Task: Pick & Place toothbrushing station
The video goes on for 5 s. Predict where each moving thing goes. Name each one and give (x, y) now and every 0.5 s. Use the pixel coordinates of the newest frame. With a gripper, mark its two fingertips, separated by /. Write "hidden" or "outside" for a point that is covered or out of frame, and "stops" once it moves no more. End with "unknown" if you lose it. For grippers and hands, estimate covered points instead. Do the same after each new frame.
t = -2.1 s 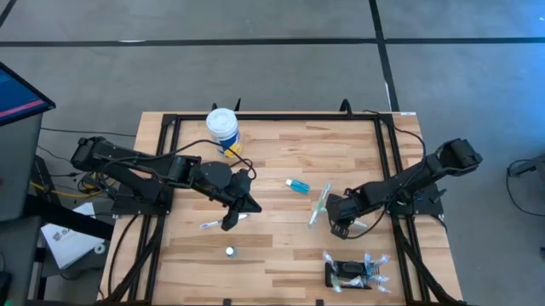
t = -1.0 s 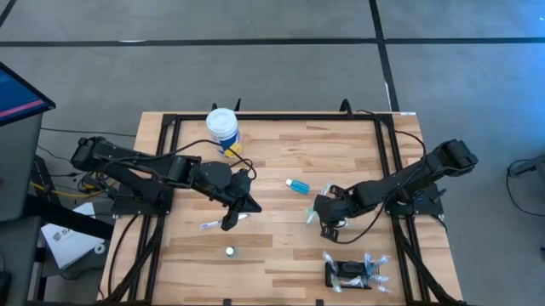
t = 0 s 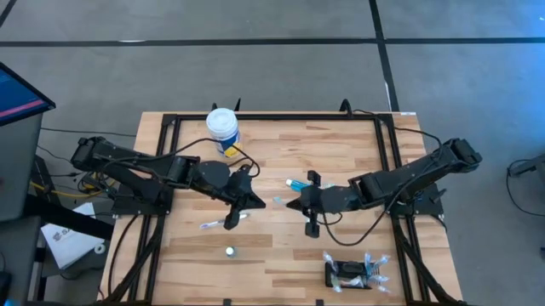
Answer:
wrapped green toothbrush: (291, 207) (285, 209) (285, 207) (286, 208) (288, 208) (289, 208) (288, 208) (286, 213) (278, 225) (278, 240) (296, 256)
robot's left gripper: (265, 205)/(265, 206) (273, 206)/(273, 207) (282, 207)/(280, 212) (284, 207)/(283, 212) (288, 210)/(287, 211) (288, 211)/(288, 211) (286, 211)/(286, 211) (283, 214)/(283, 214) (279, 233)/(279, 233) (273, 244)/(273, 244) (303, 262)/(302, 262)
robot's right gripper: (288, 206)/(288, 206) (281, 211)/(281, 211) (280, 210)/(280, 210) (280, 210)/(280, 210) (280, 211)/(280, 211) (281, 211)/(281, 211) (282, 211)/(282, 211) (286, 216)/(286, 212) (289, 215)/(289, 211) (298, 201)/(299, 198) (318, 189)/(320, 186)

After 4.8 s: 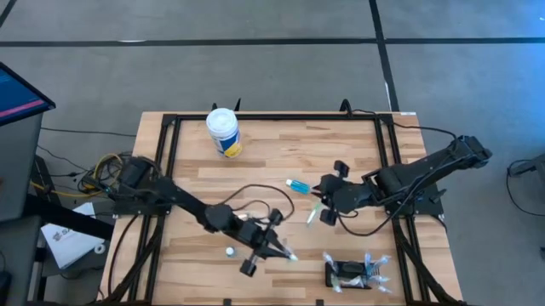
wrapped green toothbrush: (288, 252) (309, 261) (324, 268) (330, 273) (333, 275) (335, 273) (337, 274) (339, 275) (340, 275) stops
robot's left gripper: (291, 256)/(291, 256) (315, 266)/(315, 266) (325, 272)/(325, 272) (331, 281)/(331, 281) (336, 274)/(336, 274) (338, 274)/(338, 274) (340, 276)/(340, 276) (343, 277)/(343, 277) (342, 279)/(342, 280) (344, 272)/(343, 274) (344, 272)/(341, 277)
robot's right gripper: (311, 193)/(312, 190) (323, 185)/(324, 182) (327, 182)/(328, 179) stops

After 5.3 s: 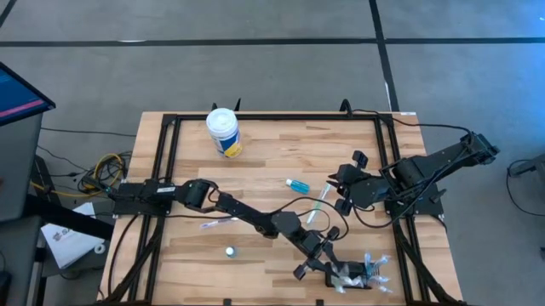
robot's left gripper: (344, 272)/(340, 277) (345, 271)/(341, 276) (339, 271)/(335, 275) (292, 237)/(291, 241) (244, 207)/(245, 209) (222, 205)/(223, 207) (218, 209)/(219, 211) (208, 211)/(209, 212) (206, 209)/(207, 211) (201, 217)/(202, 219) (196, 224)/(197, 228)

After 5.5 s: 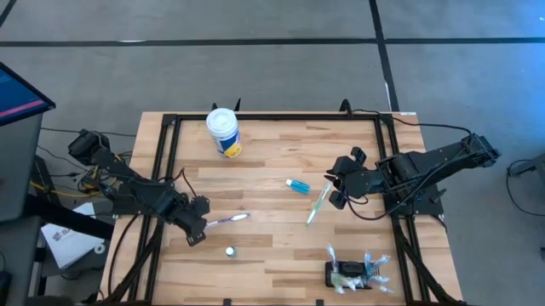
wrapped purple toothbrush: (224, 221) (224, 221) (224, 221) (225, 221) (225, 219) (230, 219) (238, 218) (250, 216) (264, 215) stops
robot's left gripper: (195, 220)/(199, 228) (195, 224)/(198, 233) (194, 220)/(197, 229) (199, 223)/(202, 230) (201, 226)/(201, 226) (208, 233)/(208, 233) (219, 235)/(219, 235) (232, 233)/(232, 233) (245, 233)/(245, 233) stops
robot's right gripper: (325, 176)/(327, 172) (325, 176)/(327, 173) (325, 176)/(326, 173) (325, 176)/(327, 173) (325, 176)/(327, 173) (325, 176)/(327, 173) (320, 186)/(321, 182) (303, 202)/(303, 198) (287, 213)/(286, 209) (277, 223)/(275, 219) (269, 231)/(264, 219)

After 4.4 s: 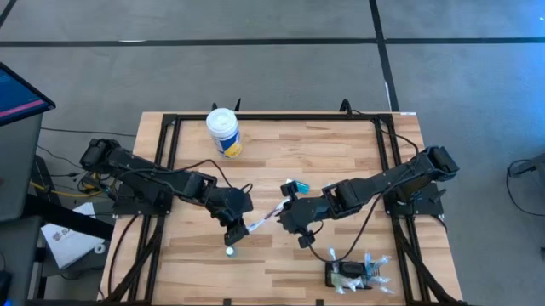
wrapped purple toothbrush: (268, 216) (268, 215) (268, 215) (269, 214) (269, 212) (271, 213) (277, 216) (291, 219) (311, 222) (329, 228) (336, 235)
robot's left gripper: (247, 234)/(247, 234) (249, 234)/(249, 234) (250, 234)/(250, 234) (254, 232)/(254, 232) (255, 233)/(255, 233) (255, 232)/(255, 232) (255, 229)/(255, 230) (250, 215)/(250, 216) (254, 217)/(254, 218) (257, 214)/(257, 214) (258, 213)/(258, 213)
robot's right gripper: (278, 220)/(277, 216) (271, 230)/(266, 220) (264, 232)/(260, 222) (262, 228)/(259, 218) (263, 225)/(259, 216) (260, 219)/(259, 218) (261, 222)/(261, 222) (274, 218)/(274, 217) (296, 226)/(296, 226) (320, 232)/(320, 232) (330, 241)/(330, 241)

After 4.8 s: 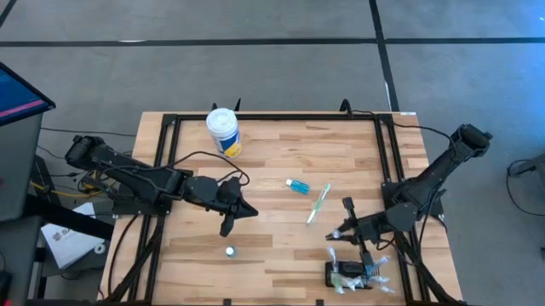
wrapped purple toothbrush: (334, 235) (339, 235) (353, 238) (350, 250) (346, 259) (344, 263) (339, 268) (338, 268) stops
robot's right gripper: (326, 238)/(326, 238) (331, 239)/(331, 239) (345, 243)/(345, 243) (343, 257)/(343, 257) (340, 264)/(340, 263) (339, 269)/(339, 269) (332, 275)/(332, 275) (330, 275)/(330, 274) (333, 276)/(331, 272) (339, 271)/(335, 265) (344, 262)/(340, 255)

